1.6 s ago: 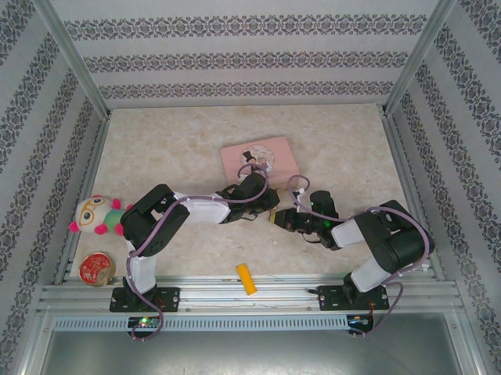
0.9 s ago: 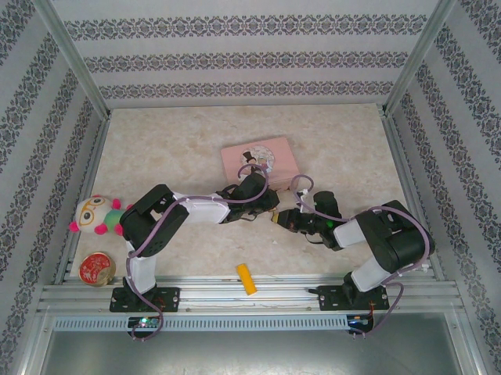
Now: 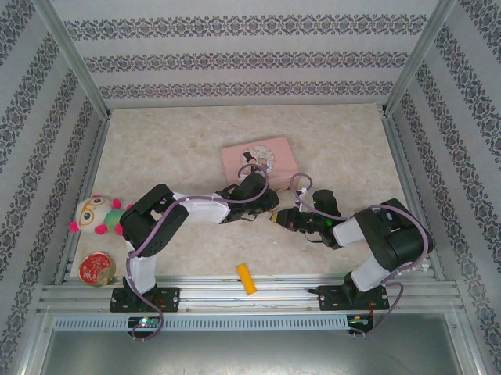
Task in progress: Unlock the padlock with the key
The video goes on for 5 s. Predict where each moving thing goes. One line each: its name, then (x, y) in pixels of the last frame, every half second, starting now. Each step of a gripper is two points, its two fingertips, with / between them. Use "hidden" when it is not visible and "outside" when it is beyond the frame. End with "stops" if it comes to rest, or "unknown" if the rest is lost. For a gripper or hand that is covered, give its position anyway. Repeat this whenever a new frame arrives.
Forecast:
robot's right gripper: (273, 218)/(273, 218) (274, 216)/(275, 216) (277, 214)/(277, 214) (276, 214)/(276, 214) (279, 213)/(279, 214) (278, 212)/(278, 212) (280, 205)/(280, 205) (284, 202)/(286, 203) (291, 220)/(296, 222) (290, 226)/(299, 229) (284, 219)/(289, 220)

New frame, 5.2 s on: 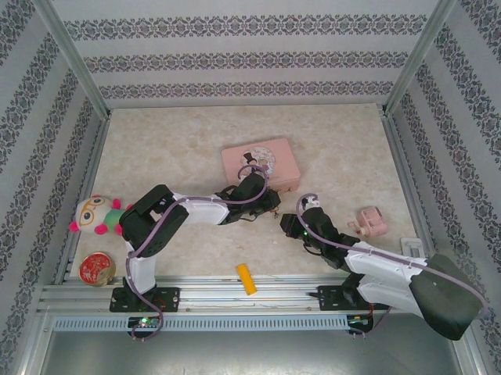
robot's right gripper: (283, 217)/(287, 218) (278, 217)/(280, 217) (278, 216)/(278, 217) (278, 215)/(278, 215) (275, 209)/(275, 209) (274, 209)/(274, 209) (277, 207)/(280, 208) (276, 214)/(279, 215) (272, 214)/(275, 215) (273, 211)/(277, 212) (273, 209)/(277, 211)

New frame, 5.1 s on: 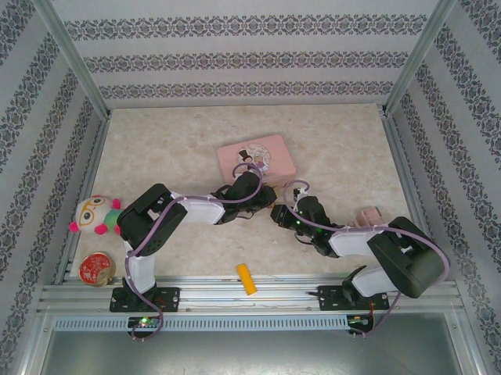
robot's left gripper: (270, 199)/(274, 196) (264, 203)/(279, 196) (255, 192)/(272, 186) (256, 193)/(266, 189) (263, 193)/(271, 190) (268, 189)/(271, 188) (269, 188)/(270, 187) (264, 195)/(265, 194) (264, 198)/(265, 197) stops
robot's right gripper: (272, 209)/(276, 211) (269, 208)/(269, 208) (270, 202)/(270, 202) (270, 200)/(270, 200) (269, 199)/(270, 199) (269, 198)/(269, 199) (270, 198)/(273, 201) (278, 211)/(283, 212) (275, 216)/(279, 215) (266, 210)/(270, 209) (266, 210)/(272, 208)

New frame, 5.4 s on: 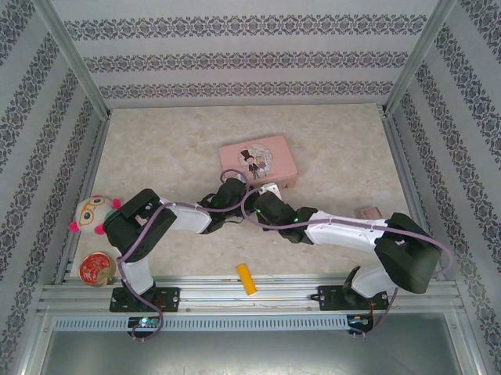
pink tin box with cartoon couple: (258, 165) (258, 165) (258, 165) (256, 163) (255, 161) (255, 158) (255, 155) (255, 153) stops
small brass padlock: (261, 200) (261, 200) (259, 199) (261, 198) (263, 196) (267, 195) (270, 194) (269, 192) stops
small metal key: (263, 210) (262, 210) (261, 209) (264, 207) (267, 205) (269, 203) (271, 201) (269, 199) stops
robot's left gripper: (265, 199)/(266, 198) (266, 199)/(267, 198) (265, 199)/(266, 198) (264, 197)/(265, 197) (266, 196)/(267, 196) (266, 201)/(275, 193) (256, 202)/(273, 190) (247, 194)/(265, 184) (245, 194)/(263, 184) (251, 185)/(264, 178) (260, 180)/(264, 179)
robot's right gripper: (263, 212)/(270, 210) (263, 212)/(271, 209) (265, 211)/(271, 209) (268, 207)/(269, 207) (271, 206)/(271, 206) (273, 203)/(273, 203) (273, 197)/(274, 197) (266, 191)/(266, 191) stops

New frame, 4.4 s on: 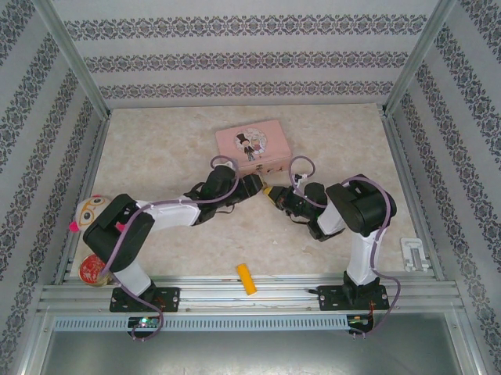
pink tin box with cartoon couple: (254, 148) (254, 149) (254, 150) (258, 167) stops
small brass padlock: (267, 190) (267, 191) (266, 193) (265, 213) (264, 211) (260, 208) (260, 208) (260, 208) (260, 208) (260, 208) (265, 208)
small metal key: (267, 195) (267, 196) (266, 198) (263, 216) (264, 218) (261, 216) (261, 216) (261, 216) (261, 216) (259, 216) (264, 216)
robot's left gripper: (248, 188)/(260, 182) (257, 181)/(266, 177) (261, 182)/(263, 181) (261, 203)/(264, 202) (251, 204)/(267, 197) (227, 188)/(248, 179) (212, 180)/(233, 172) (210, 180)/(230, 172) (209, 181)/(230, 173) (208, 181)/(229, 172) (204, 178)/(225, 170)
robot's right gripper: (266, 191)/(266, 191) (266, 191)/(266, 192) (266, 192)/(266, 192) (265, 214)/(265, 214) (266, 216)/(266, 216) (263, 211)/(268, 215) (269, 206)/(282, 208) (262, 207)/(273, 207) (260, 211)/(269, 211) (259, 208)/(263, 209) (266, 208)/(267, 208)

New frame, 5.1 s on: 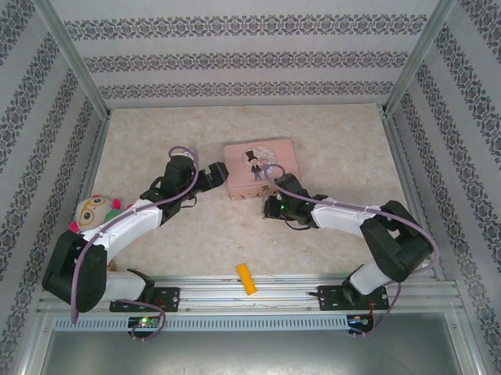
pink tin box with cartoon couple: (261, 169) (266, 169) (268, 169) (269, 167) stops
small brass padlock: (266, 208) (272, 207) (274, 205) (273, 203) (275, 203) (274, 203) (275, 201) (275, 199) (276, 197) (281, 193) (283, 192)
small metal key: (265, 216) (268, 215) (269, 213) (268, 211) (270, 211) (268, 209) (268, 206) (268, 204) (269, 202) (274, 199) (276, 198)
robot's left gripper: (203, 178)/(224, 170) (209, 176)/(235, 175) (215, 178)/(242, 181) (217, 180)/(243, 184) (227, 179)/(253, 185) (226, 178)/(252, 184) (225, 179)/(252, 184) (224, 180)/(250, 185) (223, 180)/(249, 185) (221, 181)/(248, 186) (227, 171)/(254, 177)
robot's right gripper: (267, 208)/(268, 208) (274, 208)/(274, 208) (277, 207)/(277, 207) (274, 204)/(274, 204) (276, 205)/(276, 205) (273, 204)/(273, 204) (274, 201)/(274, 202) (275, 199)/(275, 199) (275, 197)/(275, 197) (281, 194)/(281, 194) (284, 193)/(284, 193)

